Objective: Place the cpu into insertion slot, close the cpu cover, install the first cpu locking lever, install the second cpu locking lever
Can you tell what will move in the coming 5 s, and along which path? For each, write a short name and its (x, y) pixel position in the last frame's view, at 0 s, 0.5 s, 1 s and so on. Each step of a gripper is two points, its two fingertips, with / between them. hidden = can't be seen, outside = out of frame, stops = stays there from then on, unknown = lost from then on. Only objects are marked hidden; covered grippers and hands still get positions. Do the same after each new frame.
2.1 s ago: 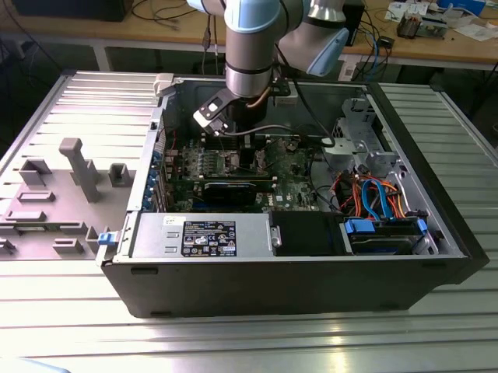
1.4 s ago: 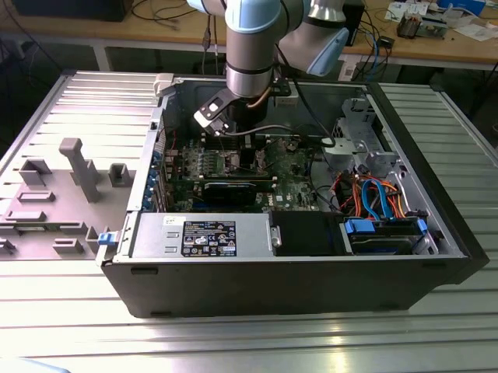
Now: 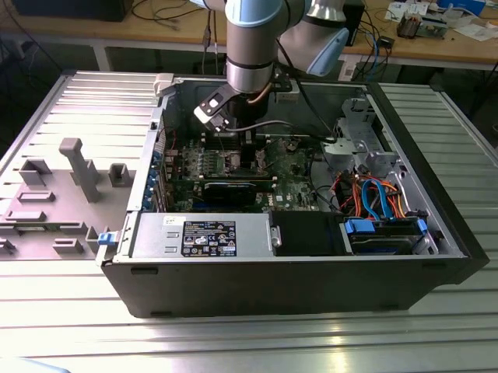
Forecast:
gripper: (244, 177)/(243, 159) (245, 174)/(243, 157) (244, 171)/(243, 159) (244, 168)/(244, 163) (244, 166)/(244, 165) (244, 165)/(244, 165) (244, 163)/(244, 163) (244, 161)/(244, 160) stops

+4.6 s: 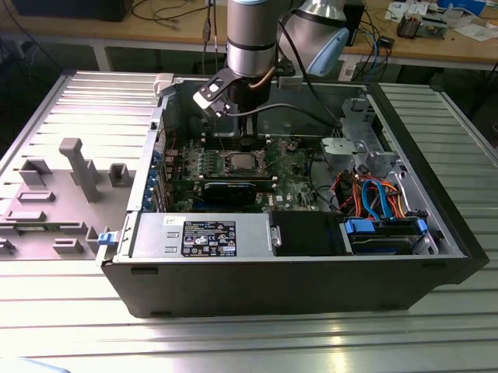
gripper: (245, 159)/(245, 159) (245, 157)/(245, 157) (245, 156)/(245, 156) (245, 155)/(245, 155) (245, 153)/(245, 153) (245, 152)/(245, 151) (246, 149)/(246, 149) (246, 147)/(246, 146) (246, 144)/(246, 144) stops

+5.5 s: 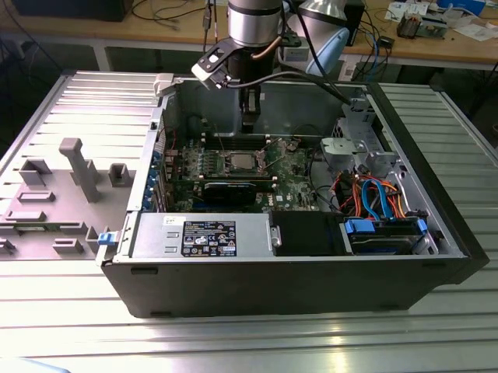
gripper: (246, 140)/(246, 140) (248, 140)/(248, 140) (252, 140)/(252, 140) (256, 141)/(256, 140) (258, 141)/(258, 140) (262, 141)/(262, 141) (265, 141)/(265, 141) (269, 141)/(269, 141) (272, 141)/(272, 141) (277, 142)/(277, 142) (280, 142)/(280, 142)

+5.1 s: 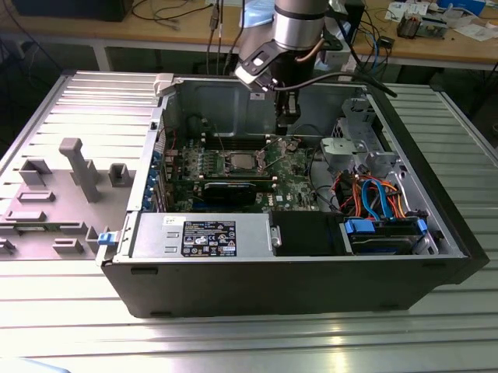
gripper: (280, 142)/(280, 142) (284, 142)/(284, 142) (287, 142)/(287, 142) (290, 142)/(290, 142) (293, 142)/(293, 142) (295, 143)/(295, 143) (296, 144)/(296, 144) (297, 148)/(297, 147) (297, 151)/(297, 150) (296, 153)/(296, 152) (295, 154)/(295, 154)

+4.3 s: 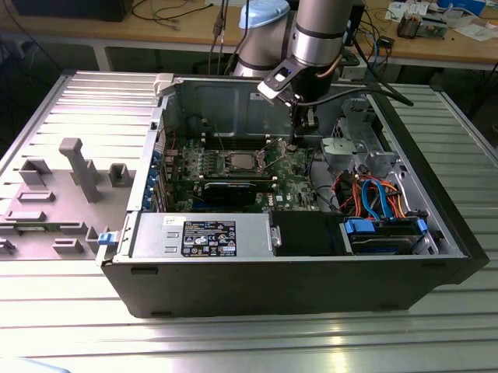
metal CPU socket cover: (272, 153) (271, 153) (270, 152) (270, 152) (269, 152) (267, 151) (266, 151) (264, 150) (263, 150) (261, 150) (257, 152)
gripper: (296, 152)/(296, 152) (296, 154)/(296, 154) (292, 155)/(292, 155) (290, 155)/(290, 155) (286, 155)/(286, 155) (282, 155)/(282, 155) (279, 155)/(279, 155) (276, 155)/(276, 155) (274, 155)/(274, 155) (271, 155)/(271, 155) (268, 155)/(268, 154)

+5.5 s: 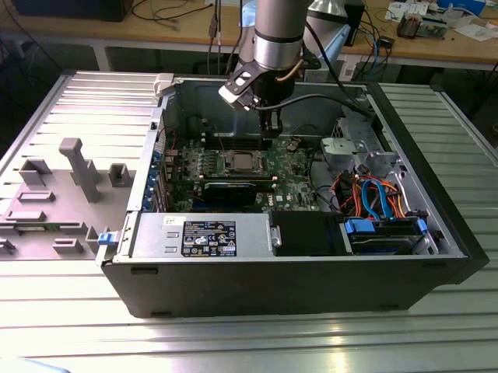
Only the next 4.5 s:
gripper: (265, 155)/(265, 154) (262, 155)/(262, 155) (259, 156)/(259, 156) (256, 156)/(256, 156) (254, 156)/(254, 156) (249, 156)/(249, 156) (242, 158)/(242, 157) (234, 166)/(234, 166) stops

